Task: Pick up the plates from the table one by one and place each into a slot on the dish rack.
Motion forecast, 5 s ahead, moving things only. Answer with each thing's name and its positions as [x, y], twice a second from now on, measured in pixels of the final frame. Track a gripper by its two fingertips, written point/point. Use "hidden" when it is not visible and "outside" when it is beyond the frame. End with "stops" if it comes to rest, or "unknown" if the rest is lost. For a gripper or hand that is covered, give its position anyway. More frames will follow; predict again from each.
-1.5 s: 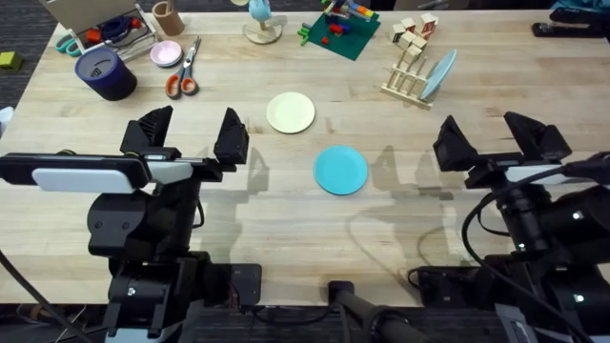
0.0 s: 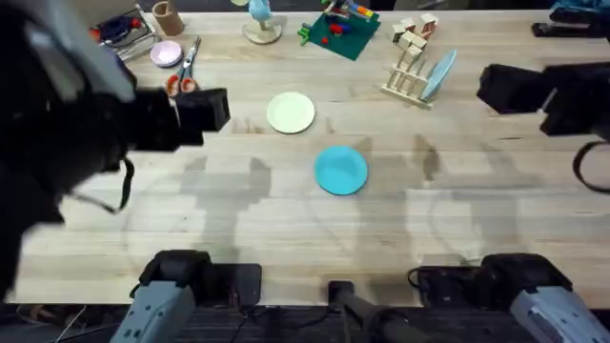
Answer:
robot's left gripper: [143, 93]/[208, 93] [176, 90]/[230, 90] [181, 86]/[226, 86] [240, 70]/[240, 70] [262, 70]/[262, 70] [272, 92]/[272, 92] [276, 104]/[276, 104] [281, 106]/[281, 106] stops
robot's right gripper: [492, 71]/[560, 69] [463, 82]/[520, 79] [463, 83]/[520, 80] [462, 83]/[520, 80] [462, 83]/[520, 80] [462, 83]/[520, 80] [462, 83]/[520, 80] [462, 83]/[519, 80] [462, 83]/[520, 80] [420, 82]/[461, 95] [344, 63]/[377, 85]

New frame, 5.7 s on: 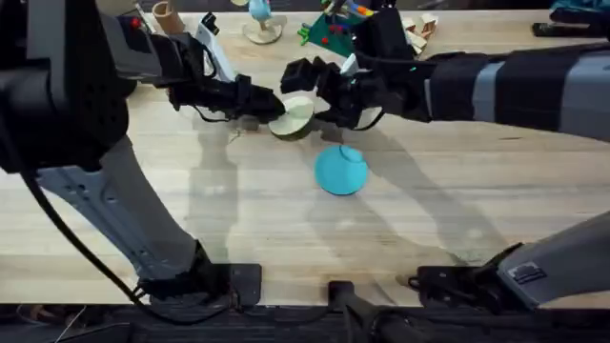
cream plate: [291, 115] [291, 115] [290, 115] [291, 113] [323, 111] [370, 100] [421, 87] [443, 54] [450, 44] [444, 40] [436, 41]
robot's left gripper: [282, 107]/[282, 107] [282, 107]/[282, 107] [281, 107]/[281, 107] [280, 107]/[280, 107] [263, 99]/[263, 99] [267, 95]/[267, 95] [257, 87]/[296, 103] [252, 82]/[301, 101] stops
robot's right gripper: [288, 91]/[318, 114] [283, 95]/[312, 118] [300, 115]/[301, 116] [299, 114]/[299, 114] [327, 109]/[327, 109] [389, 104]/[389, 104] [445, 77]/[445, 77] [468, 38]/[468, 38] [470, 27]/[470, 27] [465, 18]/[465, 18] [453, 29]/[453, 29]

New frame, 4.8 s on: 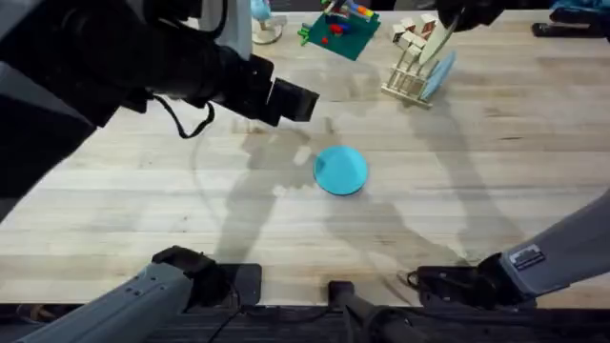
cream plate: [439, 38] [430, 46] [423, 56] [420, 60] [419, 62] [418, 65] stops
robot's left gripper: [253, 80]/[301, 99] [252, 80]/[301, 99] [252, 80]/[301, 99] [253, 80]/[301, 99] [252, 80]/[301, 99] [252, 80]/[301, 99] [252, 80]/[301, 99] [252, 80]/[301, 99] [252, 84]/[300, 103] [253, 91]/[298, 109] [295, 117]/[295, 117]
robot's right gripper: [456, 22]/[456, 22] [445, 32]/[445, 32] [434, 43]/[434, 43] [428, 52]/[429, 52] [426, 50]/[431, 52] [425, 53]/[434, 55] outside/[500, 12] [430, 36]/[499, 33] [453, 73]/[522, 70] [424, 133]/[478, 128] [424, 133]/[478, 129]

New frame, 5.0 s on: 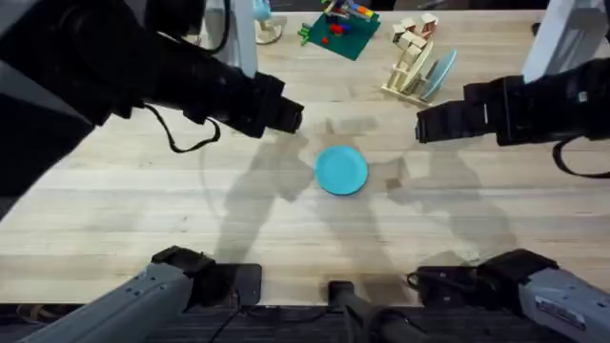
robot's left gripper: [295, 117]/[295, 117] [319, 133]/[319, 133] [326, 149]/[326, 149] [326, 155]/[326, 155] [329, 159]/[329, 159] [329, 157]/[329, 157] [332, 161]/[332, 161] stops
robot's right gripper: [424, 133]/[478, 129] [425, 138]/[479, 133] [425, 138]/[479, 133] [425, 138]/[479, 133] [425, 138]/[479, 133] [425, 138]/[479, 133] [425, 138]/[479, 133] [416, 144]/[468, 146] [381, 160]/[421, 171] [370, 164]/[405, 177] [359, 170]/[389, 188]

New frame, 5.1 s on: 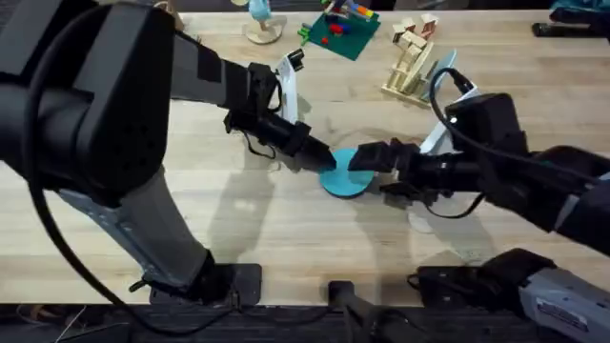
turquoise plate: [346, 171] [346, 171] [346, 170] [349, 167] [358, 164] [382, 135] [404, 97] [425, 57] [443, 29] [452, 22] [449, 23]
robot's left gripper: [335, 162]/[335, 162] [335, 162]/[335, 162] [335, 162]/[335, 162] [335, 161]/[335, 161] [323, 158]/[324, 158] [317, 116]/[317, 116] [284, 92]/[284, 92] [237, 68]/[285, 104] stops
robot's right gripper: [354, 168]/[383, 187] [344, 162]/[372, 187] [354, 184]/[356, 185] [354, 182]/[354, 182] [367, 179]/[367, 179] [393, 152]/[393, 152] [451, 105]/[451, 105] [466, 66]/[466, 66] [457, 16]/[457, 16] [473, 16]/[473, 16] [470, 14]/[471, 14]

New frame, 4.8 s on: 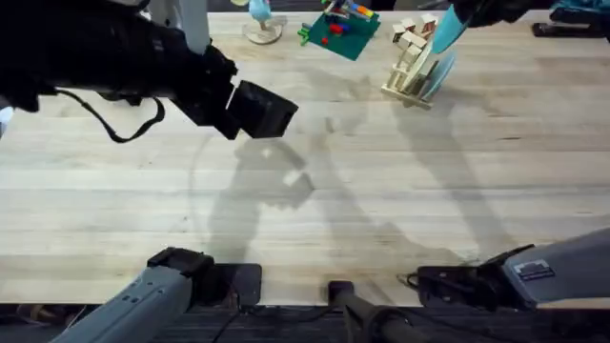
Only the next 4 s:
turquoise plate: [454, 21] [442, 26] [429, 34] [417, 47] [414, 54] [409, 59] [407, 62] stops
robot's right gripper: [473, 16]/[473, 16] [463, 16]/[463, 16] [443, 29]/[443, 29] [431, 39]/[431, 39] [424, 49]/[425, 49] [421, 51]/[421, 51] [416, 56]/[420, 57] [407, 54]/[425, 61] [410, 12]/[465, 29]

